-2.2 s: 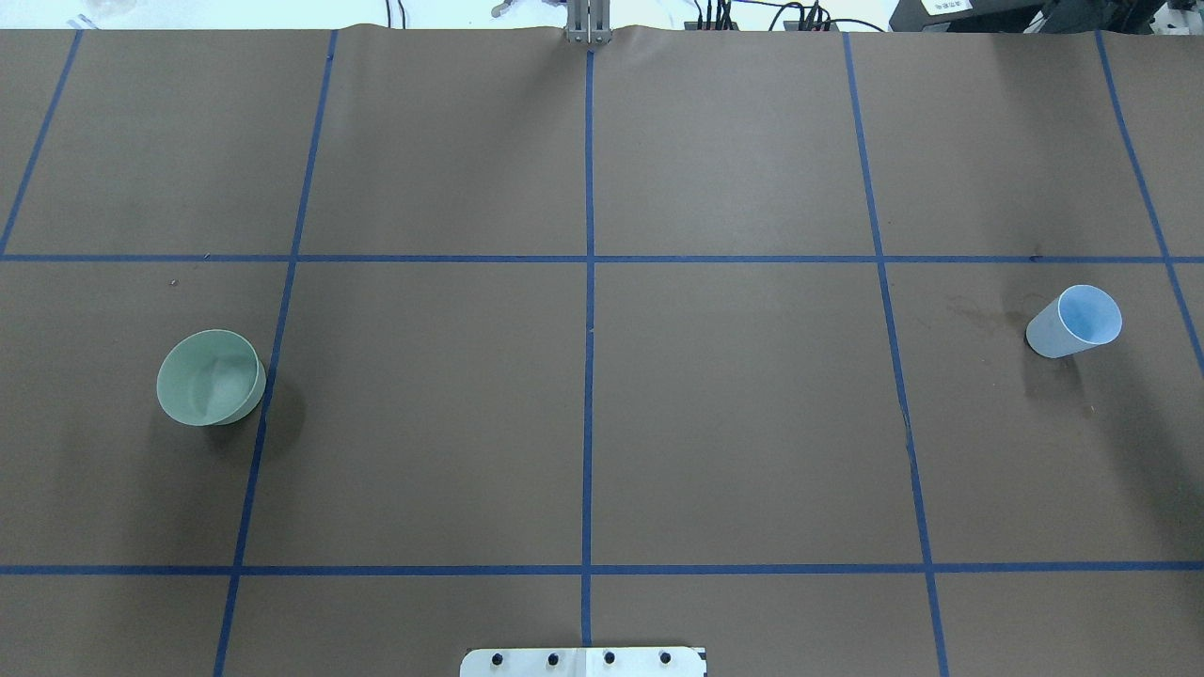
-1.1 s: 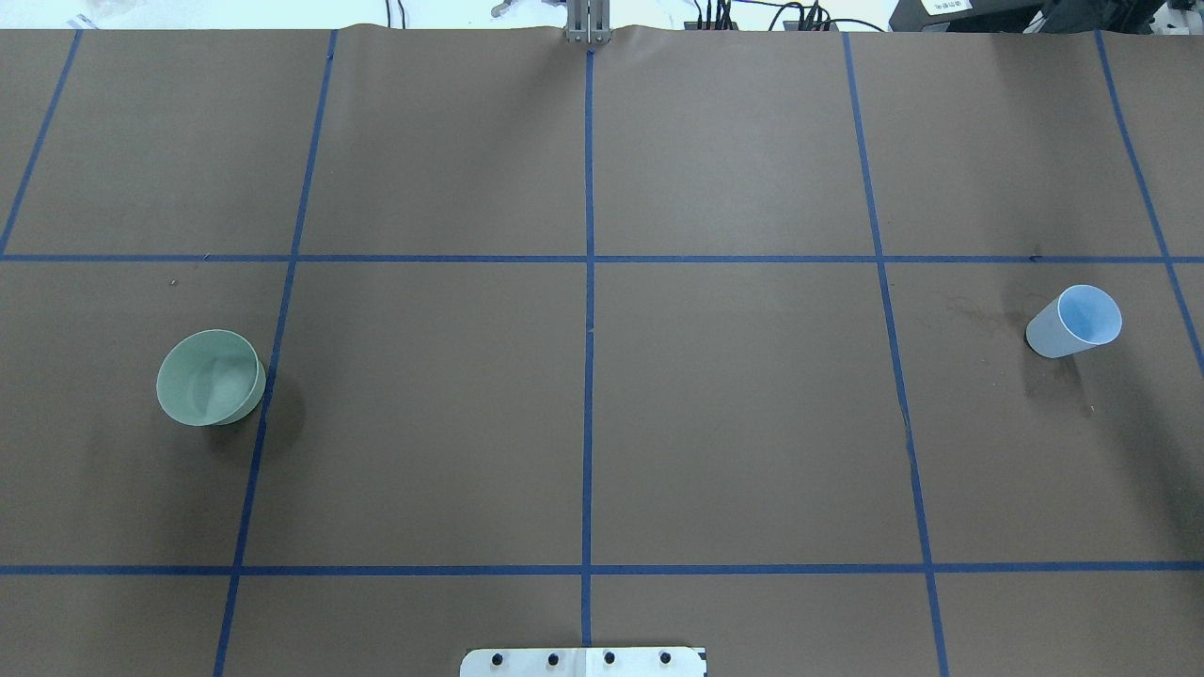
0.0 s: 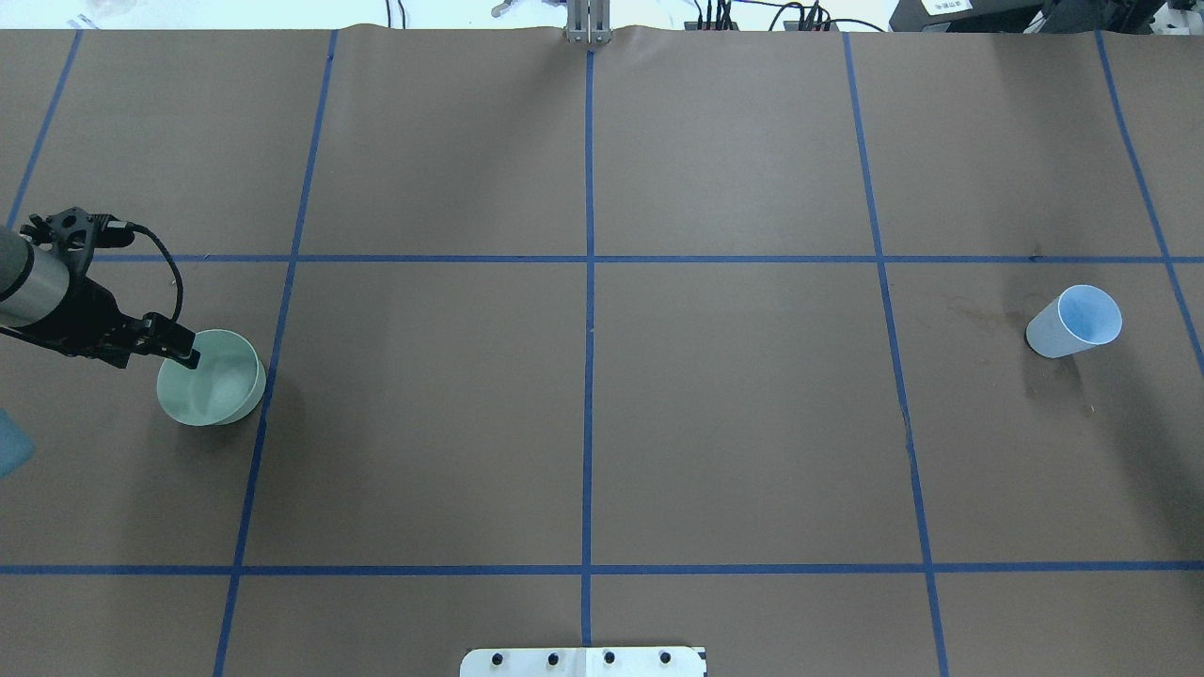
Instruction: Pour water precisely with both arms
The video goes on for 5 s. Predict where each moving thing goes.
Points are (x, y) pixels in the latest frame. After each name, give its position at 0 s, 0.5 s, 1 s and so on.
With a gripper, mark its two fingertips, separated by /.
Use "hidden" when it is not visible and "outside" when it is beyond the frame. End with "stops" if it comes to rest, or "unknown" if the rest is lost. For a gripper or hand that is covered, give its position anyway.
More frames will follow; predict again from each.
pale green bowl: (211, 378) (211, 378) (224, 376) (362, 351) (501, 327) (597, 334) (602, 340) (593, 335) stops
robot's left gripper: (127, 361)/(193, 362) (140, 372)/(200, 374) (172, 373)/(202, 374) (274, 337)/(276, 337) (452, 336)/(454, 336) (549, 344)/(551, 344) (553, 349)/(554, 349) (545, 347)/(546, 346) (532, 345)/(551, 340) (461, 345)/(525, 328) (377, 349)/(445, 331)
robot's right gripper: outside outside outside outside outside outside outside outside outside outside (1188, 291)/outside

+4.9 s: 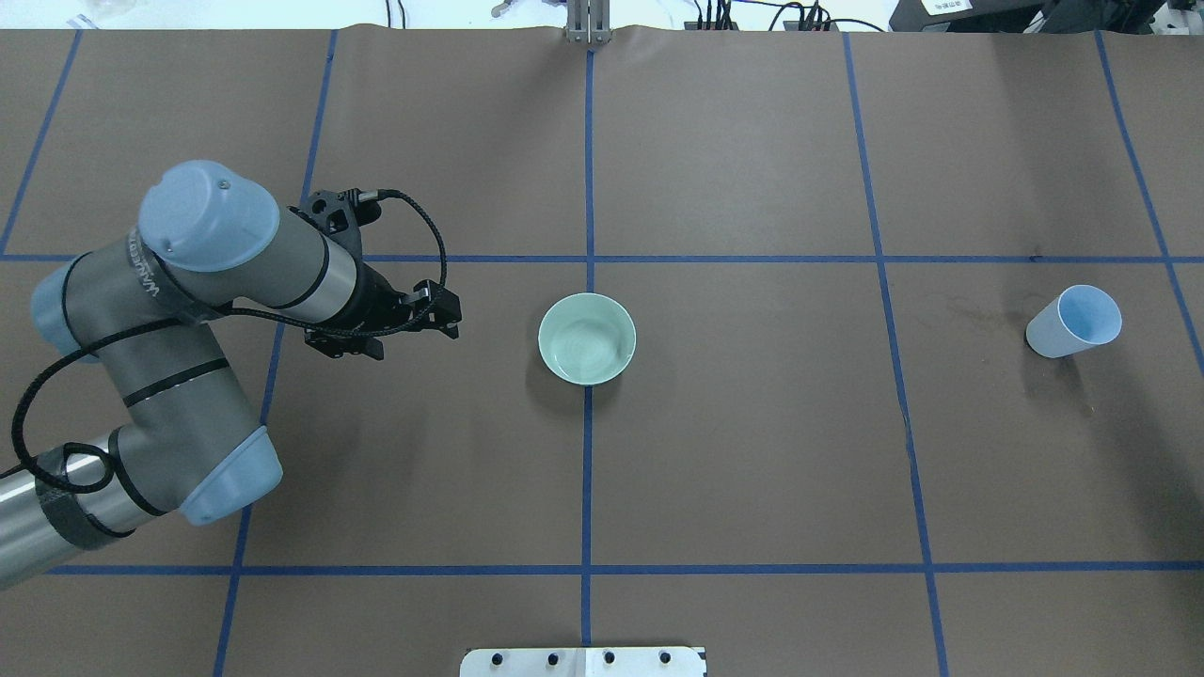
light blue cup: (1074, 322) (1074, 322) (1074, 322) (1074, 322) (1074, 322) (1074, 318) (1074, 315) (1073, 312) (1069, 311) (1065, 311) (1009, 289)
robot's right gripper: outside (1150, 352)/(1190, 319) (1134, 373)/(1171, 331) (1106, 370)/(1144, 331) (1059, 358)/(1100, 320) (1042, 349)/(1084, 313) (1040, 338)/(1083, 306) (1035, 332)/(1077, 301) (1030, 333)/(1071, 302) (1026, 333)/(1059, 306) (1003, 308)/(1033, 283)

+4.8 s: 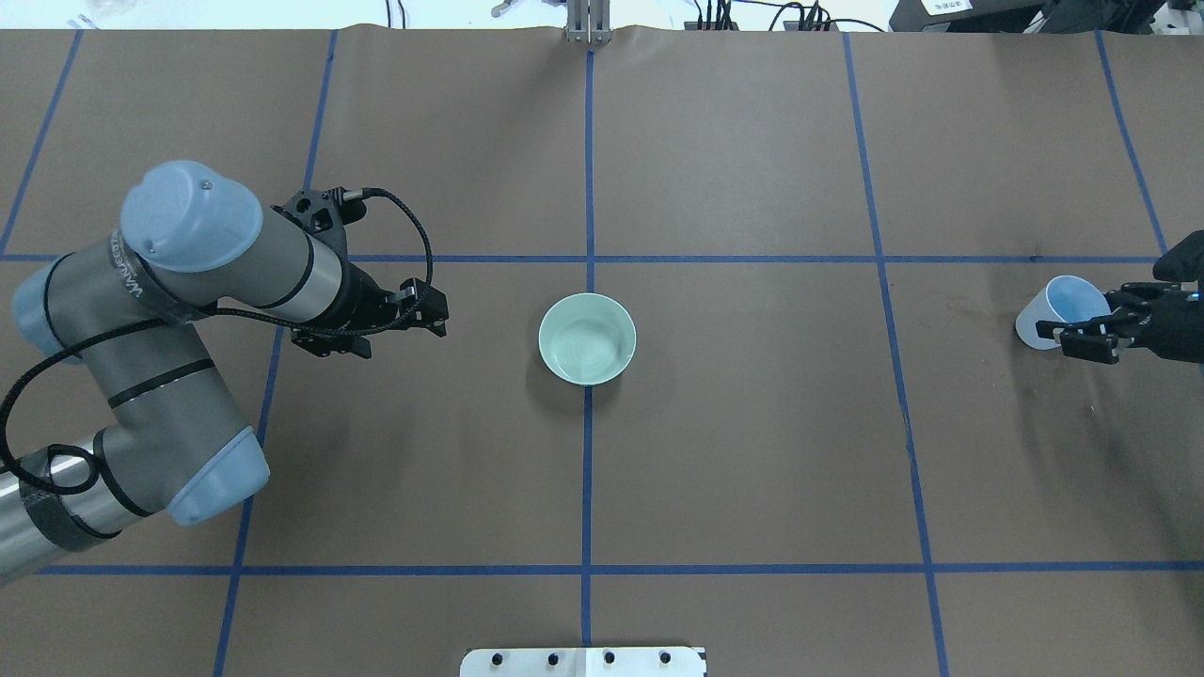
light blue cup: (1063, 310) (951, 267) (838, 224) (703, 254) (656, 297) (656, 306) (659, 313) (658, 307) (656, 298) stops
robot's left gripper: (370, 348)/(438, 329) (370, 347)/(437, 328) (327, 328)/(395, 315) (278, 309)/(347, 301) (265, 301)/(334, 295) (264, 301)/(333, 295) (264, 303)/(332, 296) (261, 304)/(329, 298) (256, 307)/(324, 300) stops
robot's right gripper: (1019, 326)/(1050, 301) (966, 273)/(999, 249) (815, 244)/(856, 218) (667, 301)/(710, 268) (625, 333)/(660, 292) (628, 333)/(646, 285) (643, 339)/(646, 290) (645, 338)/(642, 287) (646, 324)/(637, 273) stops

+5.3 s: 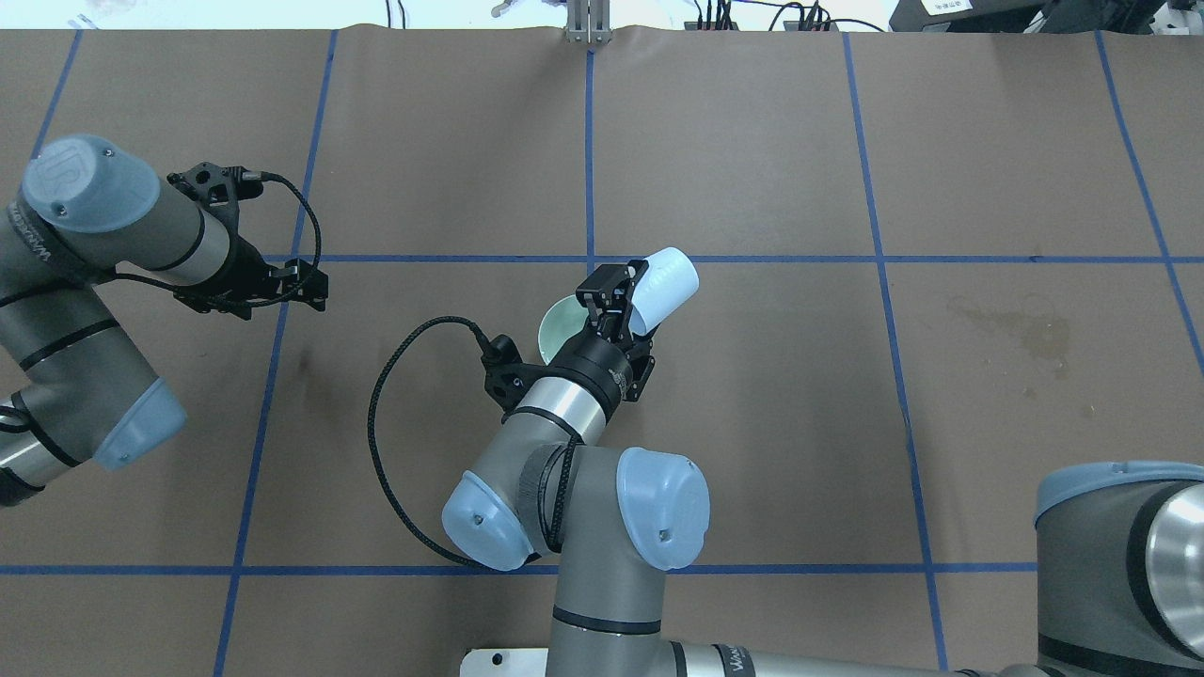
light blue cup: (655, 292) (724, 279) (802, 265) (940, 241) (1078, 291) (1108, 303) (1086, 322) stops
robot's left gripper: (251, 311)/(318, 304) (256, 307)/(324, 300) (266, 300)/(334, 294) (270, 296)/(339, 289) (271, 294)/(340, 288) (273, 293)/(342, 286) (273, 292)/(342, 286) (274, 292)/(343, 286) (274, 292)/(343, 285) (274, 293)/(343, 286) (334, 302)/(405, 291)
robot's right gripper: (647, 317)/(633, 269) (698, 309)/(717, 259) (802, 294)/(844, 254) (958, 276)/(1005, 248) (1042, 306)/(1086, 290) (1059, 313)/(1109, 298) (1038, 328)/(1093, 314) (1039, 332)/(1094, 316) (1070, 321)/(1127, 307) (1150, 272)/outside outside

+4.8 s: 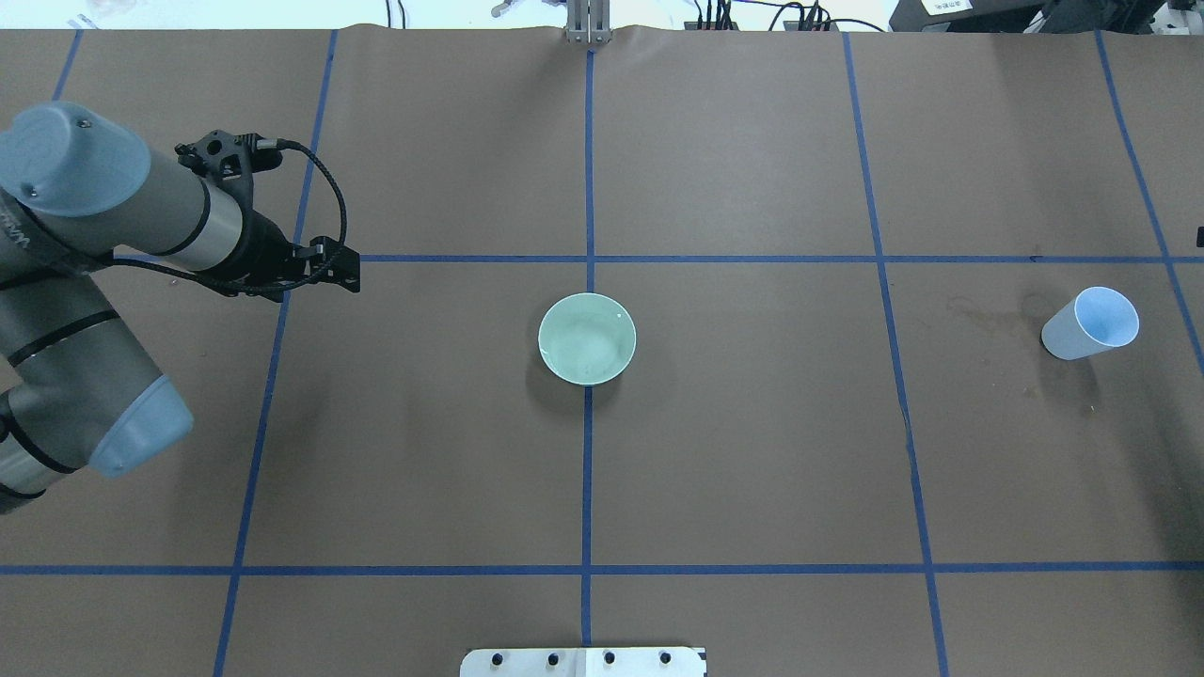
pale green bowl: (587, 338) (587, 338) (587, 338) (587, 338) (585, 340) (582, 318) (427, 314) (235, 325) (126, 348) (94, 361) (95, 361)
robot's left gripper: (286, 293)/(356, 285) (411, 316)/(482, 303) (487, 332)/(554, 321) (506, 351)/(558, 343) (520, 353)/(552, 349) (539, 331)/(540, 331) (407, 310)/(409, 310) (191, 321)/(192, 321) (76, 344)/(78, 344) (55, 351)/(57, 352) outside/(31, 317)
robot's right gripper: (1181, 240)/outside outside outside outside outside outside outside outside outside outside outside

